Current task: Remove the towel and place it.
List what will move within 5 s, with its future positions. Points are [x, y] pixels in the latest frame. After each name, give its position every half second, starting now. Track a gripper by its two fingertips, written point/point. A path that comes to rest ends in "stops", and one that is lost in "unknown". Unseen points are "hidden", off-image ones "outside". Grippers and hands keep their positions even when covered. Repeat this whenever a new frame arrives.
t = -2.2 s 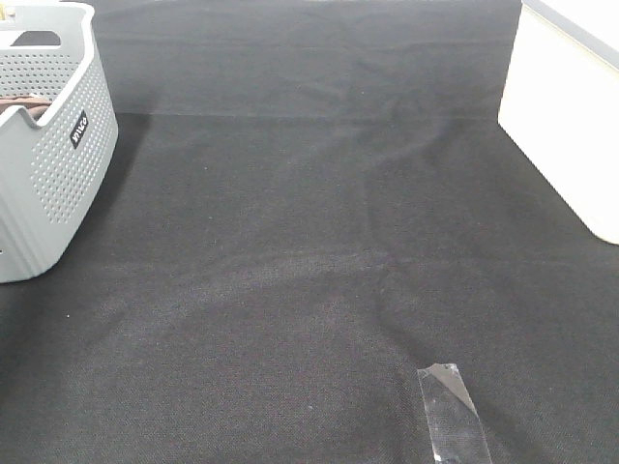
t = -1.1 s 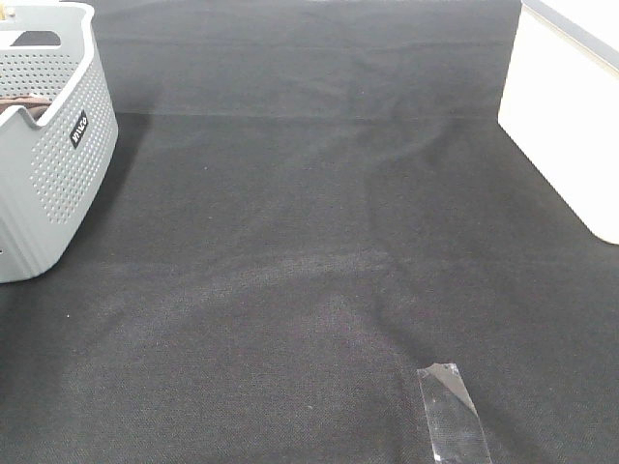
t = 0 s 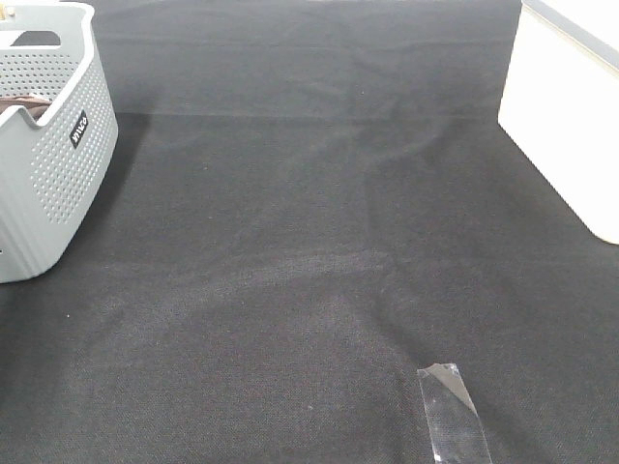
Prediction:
brown towel: [23, 107] [23, 107] [21, 104] [18, 95] [16, 86] [62, 72] [113, 64] [123, 63] [137, 57] [149, 52] [140, 52]
right gripper: outside outside outside outside outside outside [537, 182]/[540, 171] [472, 147]/[476, 136] outside outside outside

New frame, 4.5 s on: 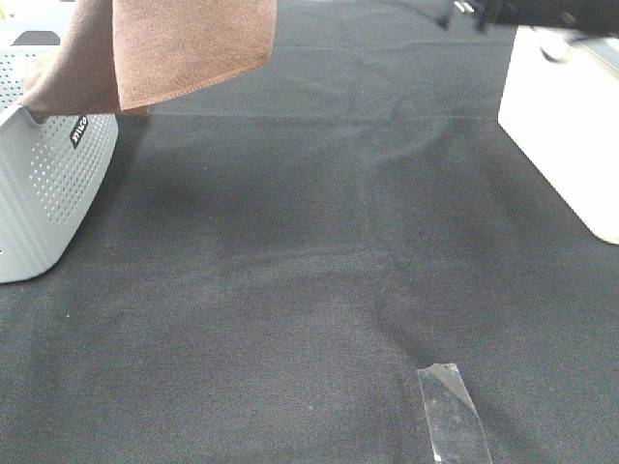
brown towel: [150, 52] [141, 52] [141, 53] [158, 57] [198, 56] [296, 71] [341, 90] [264, 75] [266, 73] [282, 69] [304, 60]
right gripper: outside outside [196, 23]/[205, 15] [218, 24]/[223, 17] [232, 31]/[235, 22] outside outside outside outside outside outside

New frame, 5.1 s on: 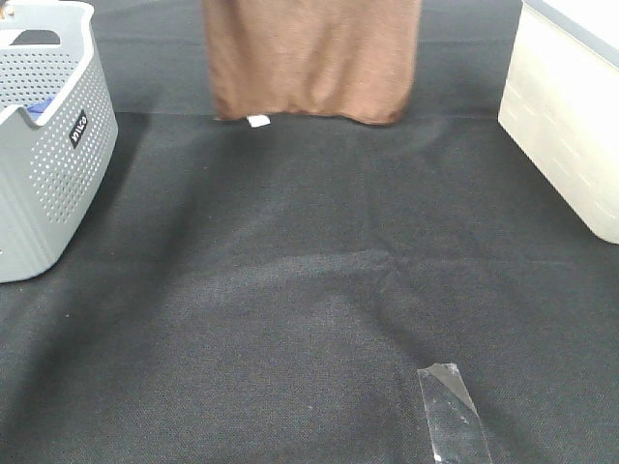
brown towel: [312, 58] [323, 67] [334, 75] [338, 77] [366, 83] [370, 127] [374, 170] [370, 225] [345, 309] [352, 338] [362, 334]
left gripper: outside outside outside outside outside outside outside [95, 210]/[100, 201] [75, 358]/[82, 346] outside outside

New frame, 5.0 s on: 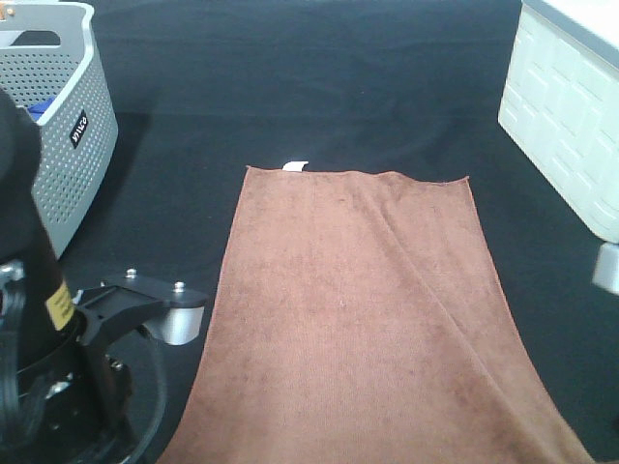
left gripper: outside outside outside outside outside outside outside outside [116, 170]/[207, 186] [143, 167]/[224, 179] [170, 165]/[241, 171]
right gripper: outside outside outside outside outside [526, 449]/[610, 458] [576, 340]/[617, 367] [534, 203]/[588, 224] [496, 89]/[560, 104] [484, 122]/[546, 133] [472, 155]/[532, 162]

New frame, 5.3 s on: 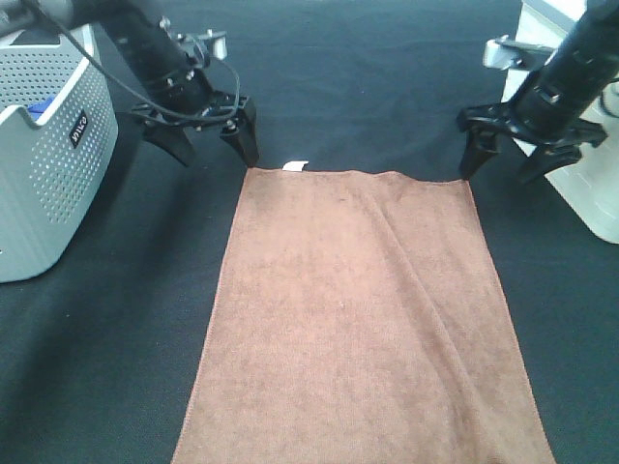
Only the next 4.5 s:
brown towel: [360, 331] [360, 331] [360, 331] [360, 332] [359, 332] [358, 332] [347, 322] [338, 296] [333, 288] [337, 298]
left gripper: [188, 163]/[252, 165] [207, 184]/[267, 182] [219, 188]/[278, 186] [254, 189]/[301, 190] [267, 195]/[274, 195] [261, 196]/[266, 195] [247, 172]/[253, 170] [228, 110]/[235, 108] [230, 85]/[236, 83] [237, 95]/[244, 93]
right gripper: [464, 177]/[522, 182] [449, 195]/[503, 198] [441, 197]/[493, 199] [416, 193]/[461, 191] [426, 196]/[432, 195] [426, 196]/[432, 195] [415, 154]/[422, 153] [402, 98]/[409, 98] [392, 79]/[398, 80] [391, 94]/[396, 95]

